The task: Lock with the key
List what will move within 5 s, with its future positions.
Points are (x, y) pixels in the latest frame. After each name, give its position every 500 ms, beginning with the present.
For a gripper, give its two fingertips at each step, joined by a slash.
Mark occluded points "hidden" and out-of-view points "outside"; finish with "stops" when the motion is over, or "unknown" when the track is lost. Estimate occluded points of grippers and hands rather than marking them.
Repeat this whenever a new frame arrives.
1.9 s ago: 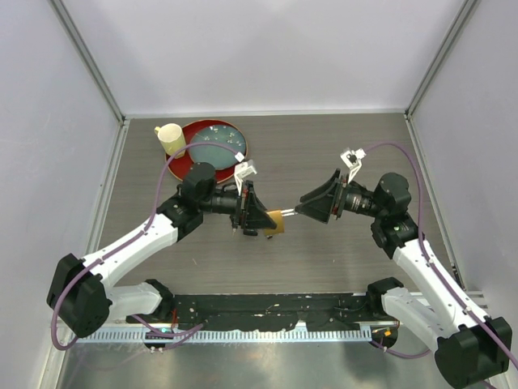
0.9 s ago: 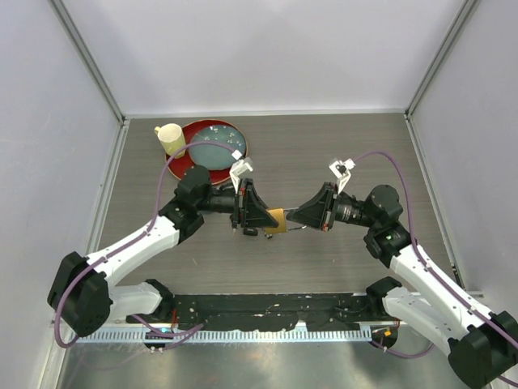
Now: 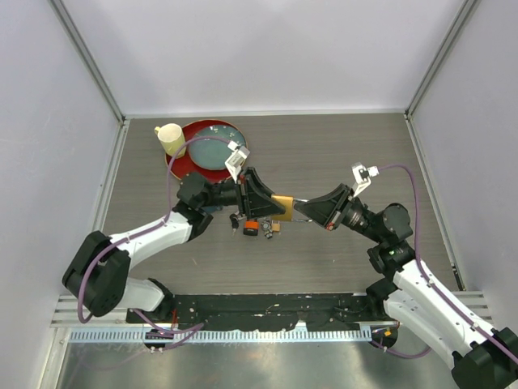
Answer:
large brass padlock: (291, 209) (291, 208) (286, 206) (277, 203) (270, 201) (270, 201) (270, 200) (270, 197) (270, 193) stops
robot's left gripper: (286, 204)/(285, 210) (288, 205)/(288, 207) (288, 204)/(288, 206) (269, 193)/(271, 195) (264, 198)/(266, 199) (263, 198)/(265, 199) (263, 197)/(265, 199) (264, 195)/(266, 196) (265, 190)/(267, 191) stops
robot's right gripper: (296, 203)/(297, 202) (296, 203)/(296, 202) (295, 195)/(303, 191) (301, 190)/(321, 186) (294, 195)/(309, 193) (281, 197)/(293, 194) (279, 198)/(286, 196) (280, 196)/(283, 195) (281, 191)/(285, 190) stops

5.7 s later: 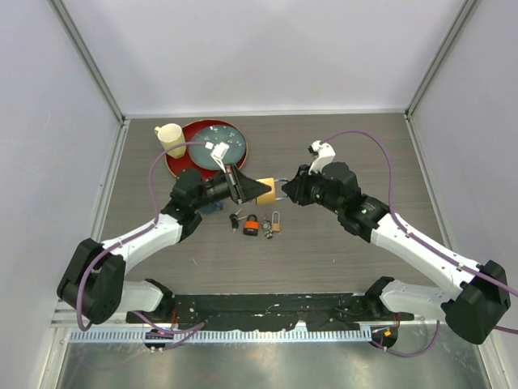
large brass padlock: (274, 190) (274, 190) (274, 190) (279, 188) (281, 190) (277, 199) (270, 206) (261, 208) (259, 210) (262, 206) (265, 203)
robot's left gripper: (270, 187)/(272, 188) (271, 188)/(272, 188) (272, 188)/(273, 188) (279, 186)/(280, 187) (287, 180)/(289, 181) (290, 182)/(292, 183) (279, 185)/(281, 187) (269, 187)/(270, 188) (262, 188)/(264, 189) (261, 188)/(263, 189) (262, 193)/(264, 195)
robot's right gripper: (281, 188)/(285, 187) (280, 188)/(284, 187) (279, 188)/(283, 187) (284, 188)/(289, 187) (287, 192)/(292, 192) (277, 211)/(282, 209) (274, 208)/(277, 206) (268, 206)/(271, 204) (266, 205)/(269, 203) (267, 204)/(270, 201) (271, 201)/(273, 198)

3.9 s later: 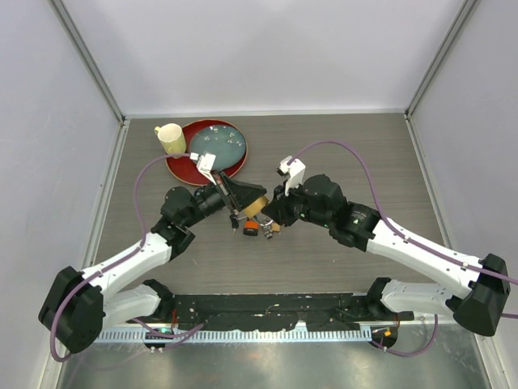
large brass padlock: (259, 210) (262, 207) (265, 203) (267, 201) (268, 200) (268, 198) (263, 186) (262, 176) stops
robot's left gripper: (263, 188)/(265, 190) (261, 188)/(263, 189) (262, 192)/(263, 193) (265, 196)/(266, 197) (268, 194)/(268, 194) (261, 202)/(263, 202) (257, 191)/(259, 191) (258, 180)/(259, 181) stops
robot's right gripper: (266, 206)/(269, 204) (267, 204)/(270, 202) (270, 201)/(273, 198) (277, 198)/(280, 196) (280, 196)/(283, 194) (288, 157)/(310, 152) (283, 159)/(298, 156) (276, 161)/(281, 158) (266, 165)/(269, 163) stops

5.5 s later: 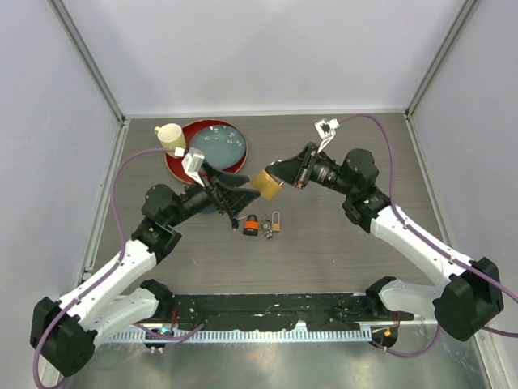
large brass padlock: (270, 180) (275, 191) (277, 194) (274, 194) (269, 188) (269, 186) (269, 186) (281, 179) (293, 173) stops
small silver key: hidden (266, 213) (266, 214) hidden (265, 211) (266, 211) (266, 211) (275, 202) (284, 193) stops
robot's left gripper: (249, 178)/(259, 191) (260, 181)/(270, 198) (280, 203)/(281, 206) (280, 205)/(281, 208) (276, 195)/(277, 199) (278, 194)/(278, 198) (278, 195)/(279, 198) (271, 180)/(275, 194) (278, 189)/(282, 198) (291, 194)/(292, 195) (291, 196)/(291, 196)
robot's right gripper: (268, 167)/(269, 166) (267, 183)/(268, 182) (266, 181)/(267, 180) (272, 169)/(281, 157) (269, 170)/(278, 156) (260, 175)/(262, 166) (257, 173)/(257, 171) (272, 164)/(273, 163) (287, 155)/(288, 154) stops

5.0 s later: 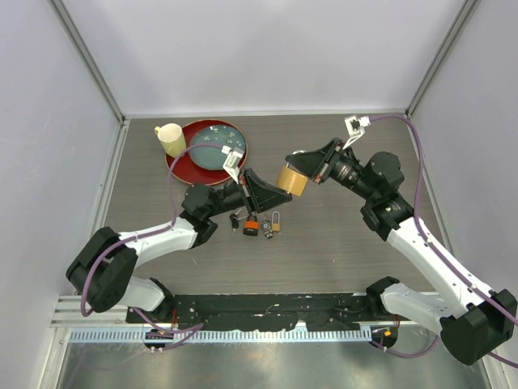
large brass padlock: (294, 174) (294, 177) (295, 179) (299, 176) (301, 182) (302, 205) (301, 220) stops
small silver key: (286, 194) (287, 198) (288, 203) (290, 215) (287, 219) (275, 210) (269, 211) (273, 210) (277, 210) (279, 211) hidden
robot's left gripper: (291, 196)/(291, 196) (291, 200)/(291, 201) (290, 207)/(291, 207) (294, 224)/(294, 224) (289, 227)/(289, 227) (273, 214)/(273, 215) (270, 215)/(270, 215) (274, 215)/(274, 216) (276, 215)/(276, 216) (282, 213)/(283, 213) (290, 220)/(291, 220)
robot's right gripper: (289, 155)/(290, 155) (289, 159)/(290, 159) (287, 165)/(288, 165) (296, 155)/(297, 154) (295, 160)/(296, 159) (295, 193)/(296, 193) (295, 212)/(297, 213) (296, 209)/(303, 211) (302, 205)/(315, 209) (304, 190)/(323, 194) (307, 185)/(327, 189)

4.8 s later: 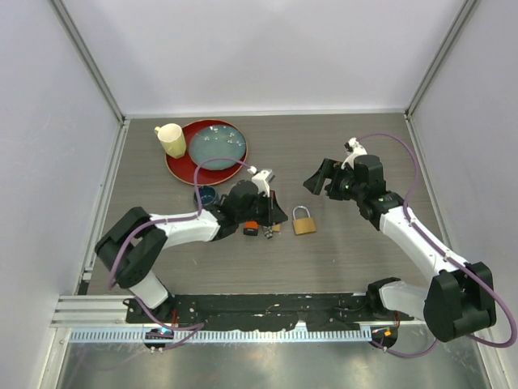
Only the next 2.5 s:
robot's left gripper: (287, 217)/(287, 217) (287, 220)/(295, 222) (285, 213)/(305, 219) (275, 204)/(294, 209) (232, 189)/(254, 188) (186, 183)/(215, 181)
robot's right gripper: (306, 184)/(327, 188) (307, 185)/(328, 189) (307, 185)/(328, 189) (307, 185)/(328, 189) (307, 186)/(329, 191) (320, 176)/(345, 181)

